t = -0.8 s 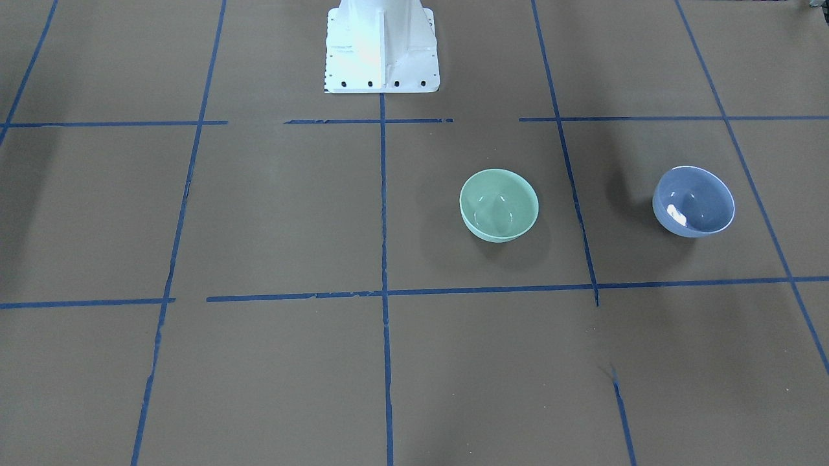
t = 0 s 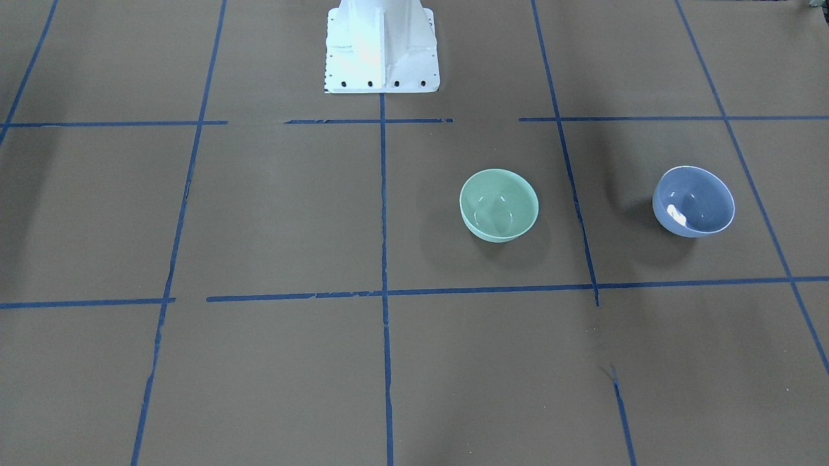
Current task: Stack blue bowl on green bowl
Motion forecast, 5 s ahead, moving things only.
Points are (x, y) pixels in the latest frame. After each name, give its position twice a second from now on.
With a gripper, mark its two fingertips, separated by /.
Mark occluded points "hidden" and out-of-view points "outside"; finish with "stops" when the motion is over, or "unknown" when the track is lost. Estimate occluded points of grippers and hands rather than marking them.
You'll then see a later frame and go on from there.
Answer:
blue bowl: (693, 202) (693, 202) (693, 202) (693, 202) (692, 198) (690, 187) (688, 176) (697, 157) (673, 150) (598, 163) (523, 177)
robot's left gripper: outside outside/(827, 183) (785, 203)/(741, 201) (743, 209)/(705, 208) (732, 210)/(701, 209) (720, 210)/(711, 209) (717, 183)/(716, 183) (740, 161)/(737, 160) (705, 146)/(703, 146) (588, 159)/(586, 159) (546, 175)/(544, 175)

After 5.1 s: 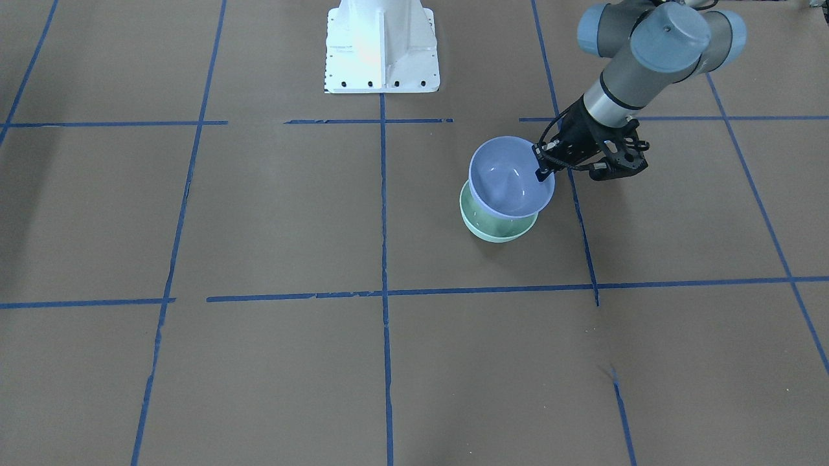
blue bowl: (512, 179) (506, 190) (501, 201) stops
robot's left gripper: (542, 176)/(540, 176) (536, 182)/(533, 182) (551, 179)/(522, 182) (602, 181)/(559, 179) (730, 195)/(678, 187) outside/(823, 171) outside outside outside stops

